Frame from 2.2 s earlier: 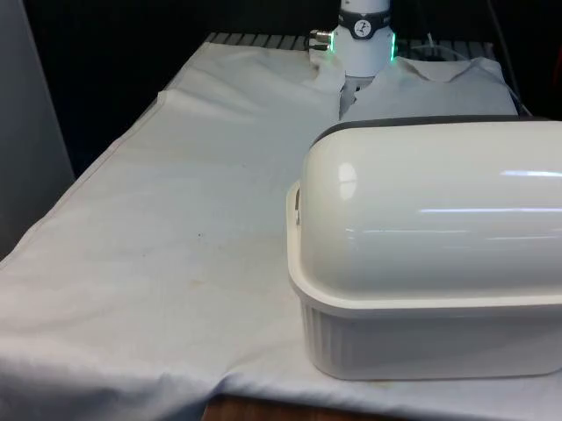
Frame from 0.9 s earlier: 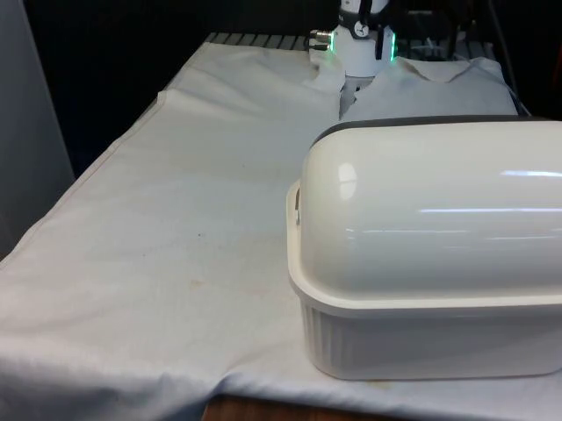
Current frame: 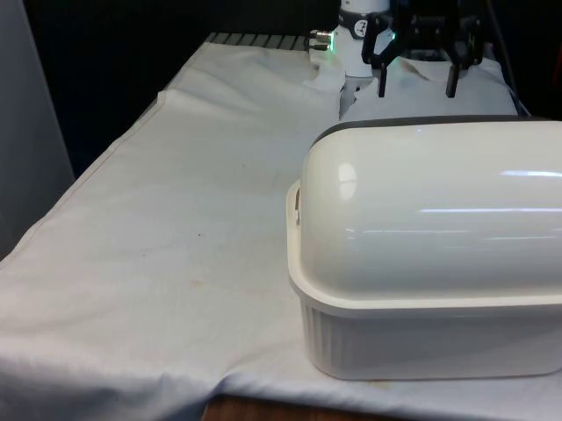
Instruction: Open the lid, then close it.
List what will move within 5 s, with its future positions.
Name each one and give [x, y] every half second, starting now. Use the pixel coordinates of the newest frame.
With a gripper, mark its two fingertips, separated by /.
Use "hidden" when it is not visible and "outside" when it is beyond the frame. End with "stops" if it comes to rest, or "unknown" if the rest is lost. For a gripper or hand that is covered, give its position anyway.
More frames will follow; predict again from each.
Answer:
black two-finger gripper: [381, 96]/[450, 96] [382, 112]/[451, 112] [376, 129]/[445, 129] [371, 147]/[441, 147] [383, 161]/[434, 161] [406, 162]/[415, 162] [411, 152]/[420, 152] [416, 152]/[425, 152] [423, 154]/[432, 154] [426, 149]/[435, 149] [431, 138]/[439, 138]

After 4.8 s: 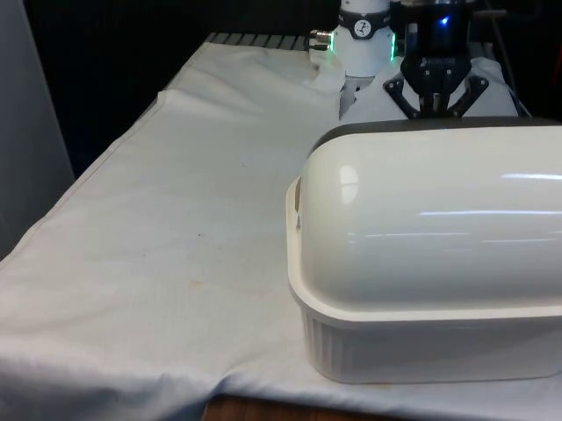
gray translucent lid with copper handle: [435, 146] [437, 146] [440, 151] [443, 160] [445, 168] stops
black two-finger gripper: [429, 142]/[437, 142] [434, 131]/[443, 131] [439, 122]/[448, 122] [446, 116]/[455, 116] [452, 95]/[462, 95] [460, 58]/[471, 58] [467, 24]/[478, 24] [467, 22]/[478, 22] [444, 22]/[502, 20] [424, 11]/[523, 11] [425, 25]/[529, 24]

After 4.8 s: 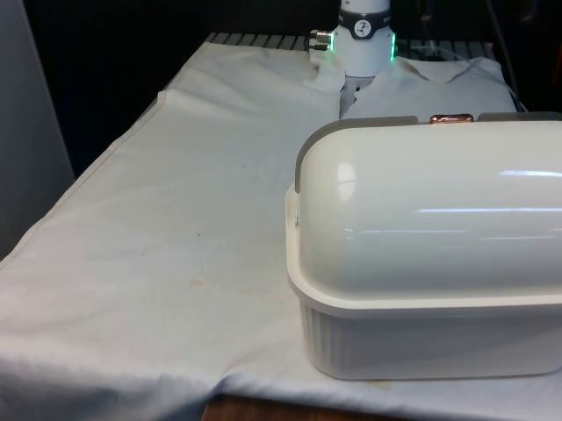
gray translucent lid with copper handle: [445, 168] [445, 168] [445, 168] [445, 168] [445, 168] [445, 168] [445, 168] [445, 168] [445, 168] [443, 163] [441, 156]
black two-finger gripper: [425, 22]/[528, 21] [426, 29]/[531, 29] [459, 38]/[499, 38] [471, 63]/[483, 63] [467, 90]/[479, 90] [464, 102]/[475, 102] [461, 108]/[473, 108] [459, 117]/[470, 117] [457, 125]/[468, 125] [455, 124]/[465, 124] [450, 121]/[460, 121]

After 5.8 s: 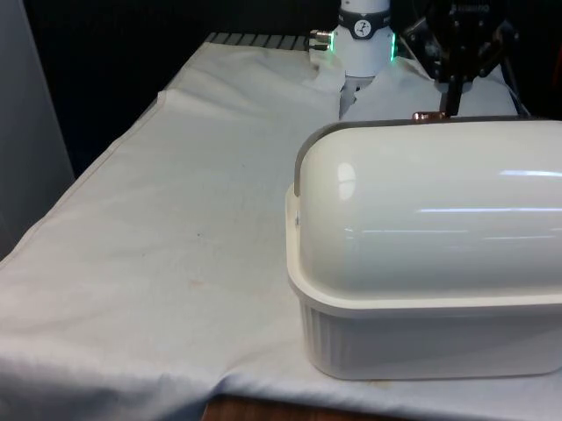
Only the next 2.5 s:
black two-finger gripper: [443, 116]/[452, 117] [443, 119]/[452, 120] [442, 123]/[451, 124] [441, 124]/[451, 125] [436, 117]/[452, 117] [431, 111]/[453, 108]

